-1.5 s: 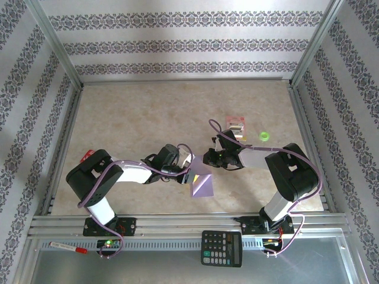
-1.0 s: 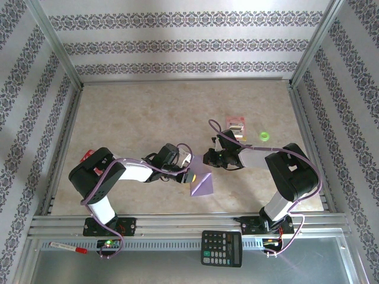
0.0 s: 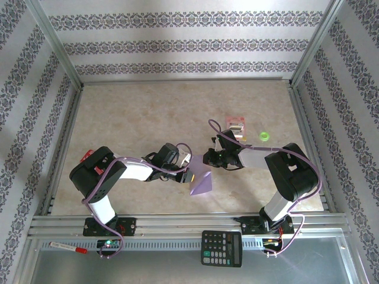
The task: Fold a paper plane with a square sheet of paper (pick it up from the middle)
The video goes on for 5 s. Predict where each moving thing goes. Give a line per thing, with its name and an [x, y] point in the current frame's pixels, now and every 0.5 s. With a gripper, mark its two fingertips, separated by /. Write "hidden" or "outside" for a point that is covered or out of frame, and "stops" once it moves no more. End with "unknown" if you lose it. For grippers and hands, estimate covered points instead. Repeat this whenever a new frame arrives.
robot's right gripper: [204, 162]/[205, 162] [203, 161]/[205, 162] [204, 155]/[207, 156] [198, 180]/[200, 180] [201, 188]/[202, 188] [201, 187]/[202, 188] [203, 187]/[204, 187] [203, 187]/[204, 187] [205, 185]/[207, 185] [193, 186]/[194, 186] [193, 189]/[195, 190]

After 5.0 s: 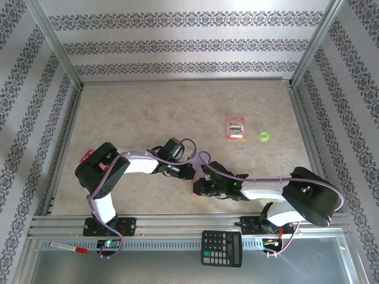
robot's right gripper: [193, 189]/[195, 189] [193, 190]/[194, 190] [191, 190]/[192, 190] [191, 191]/[192, 191] [191, 194]/[192, 194] [196, 182]/[197, 182] [199, 183]/[200, 184] [202, 179]/[203, 179] [203, 173]/[204, 173] [207, 171]/[208, 171] [210, 171]/[210, 171]

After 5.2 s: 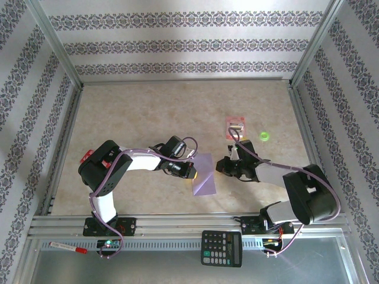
robot's left gripper: [195, 177]/[195, 177] [195, 177]/[195, 177] [196, 177]/[196, 177] [195, 177]/[196, 177] [191, 177]/[194, 178] [199, 191]/[199, 191] stops
robot's right gripper: [215, 168]/[216, 168] [200, 179]/[201, 179] [203, 178]/[204, 178] [203, 178]/[204, 178] [203, 178]/[204, 178] [204, 178]/[204, 178] [205, 178]/[206, 178] [200, 179]/[201, 180] [201, 183]/[202, 183] [206, 178]/[206, 178] [217, 167]/[217, 167]

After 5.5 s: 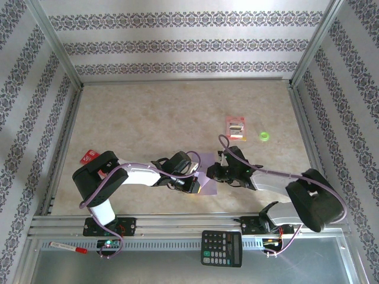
robot's left gripper: [199, 191]/[199, 191] [199, 187]/[201, 188] [205, 185]/[205, 185] [201, 188]/[201, 188] [198, 186]/[199, 186] [198, 181]/[199, 181] [199, 182]/[199, 182] [198, 178]/[199, 178] [202, 189]/[202, 189] [200, 191]/[201, 191] [203, 185]/[203, 185]
robot's right gripper: [207, 174]/[207, 174] [206, 175]/[207, 176] [207, 175]/[207, 175] [207, 175]/[207, 175] [206, 175]/[206, 175] [208, 174]/[211, 175] [205, 182]/[207, 182] [206, 177]/[206, 177] stops

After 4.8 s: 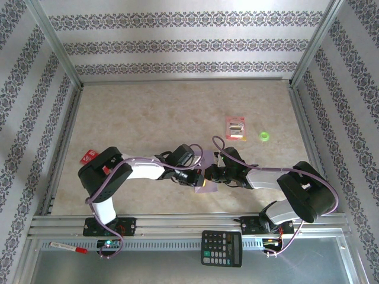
robot's left gripper: [204, 185]/[204, 185] [200, 188]/[200, 188] [194, 194]/[194, 194] [199, 177]/[199, 177] stops
robot's right gripper: [205, 175]/[205, 175] [205, 175]/[205, 175] [205, 175]/[206, 175] [206, 175]/[206, 175] [212, 179]/[217, 180] [213, 186]/[219, 188] [213, 186]/[218, 188] [214, 186]/[218, 188] [215, 186]/[218, 187] [211, 183]/[214, 184] [213, 184]/[217, 186]

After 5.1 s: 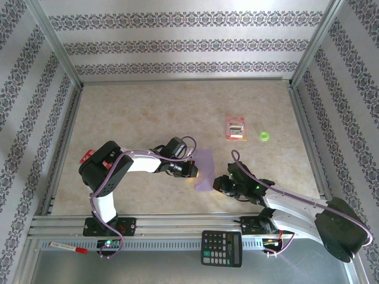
robot's left gripper: [197, 176]/[197, 176] [197, 176]/[197, 176] [197, 175]/[199, 175] [182, 146]/[188, 145] [186, 156]/[189, 156] [209, 172]/[209, 172] stops
robot's right gripper: [214, 185]/[218, 187] [215, 186]/[218, 187] [216, 182]/[216, 182] [232, 151]/[232, 151] [235, 172]/[241, 172] [229, 171]/[235, 173] [229, 171]/[236, 173] [229, 173]/[235, 175] stops

